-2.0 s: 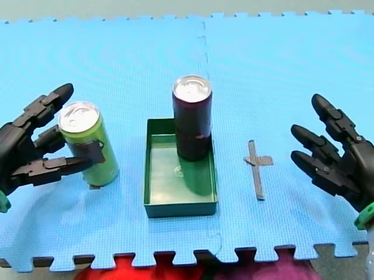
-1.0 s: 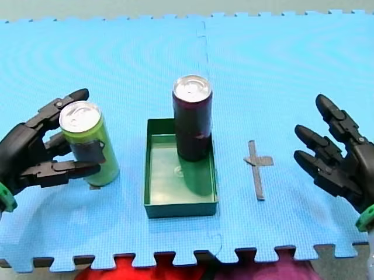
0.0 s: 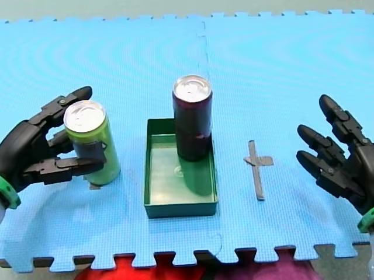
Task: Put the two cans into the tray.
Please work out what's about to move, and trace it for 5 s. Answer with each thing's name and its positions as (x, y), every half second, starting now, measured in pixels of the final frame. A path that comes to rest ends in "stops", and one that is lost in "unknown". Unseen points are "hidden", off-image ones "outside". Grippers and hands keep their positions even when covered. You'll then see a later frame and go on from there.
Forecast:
green can: (92, 143) (90, 142) (95, 142) (95, 136) (89, 134) (91, 141) (92, 141) (91, 133) (89, 113) (110, 93) (130, 92)
robot's left hand: (98, 138) (96, 137) (107, 136) (107, 130) (103, 128) (103, 134) (106, 134) (105, 126) (104, 106) (127, 84) (150, 89)
robot's right hand: (306, 140) (307, 139) (310, 138) (313, 136) (313, 134) (310, 137) (308, 138) (304, 139) (296, 143) (293, 145) (292, 146)

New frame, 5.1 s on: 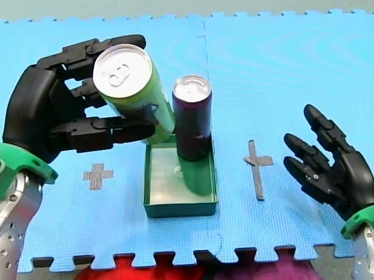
green can: (133, 93) (149, 107) (162, 122) (164, 129) (163, 135) (161, 139) (162, 141) (167, 143) (169, 150) (169, 158) (168, 164)
robot's left hand: (154, 90) (170, 103) (179, 119) (180, 122) (180, 129) (175, 132) (174, 132) (180, 136) (184, 142) (183, 150) (181, 156)

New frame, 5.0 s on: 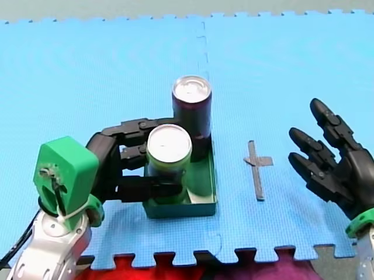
green can: (168, 164) (165, 164) (160, 164) (158, 161) (163, 163) (168, 172) (166, 171) (161, 167) stops
robot's left hand: (181, 156) (178, 157) (172, 160) (167, 155) (164, 159) (164, 171) (146, 167) (138, 159) (137, 161) (102, 164) (66, 151)
robot's right hand: (297, 142) (295, 143) (295, 143) (295, 143) (295, 143) (292, 144) (293, 145) (294, 145) (295, 144) (296, 143) (285, 143)

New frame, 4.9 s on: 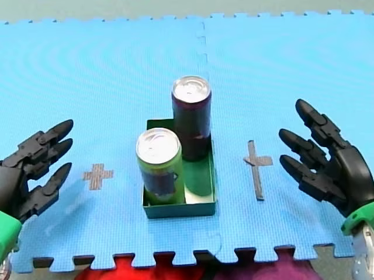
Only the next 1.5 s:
robot's left hand: (71, 151) (46, 163) (53, 166) (57, 170)
robot's right hand: (288, 145) (282, 141) (278, 140) (276, 143)

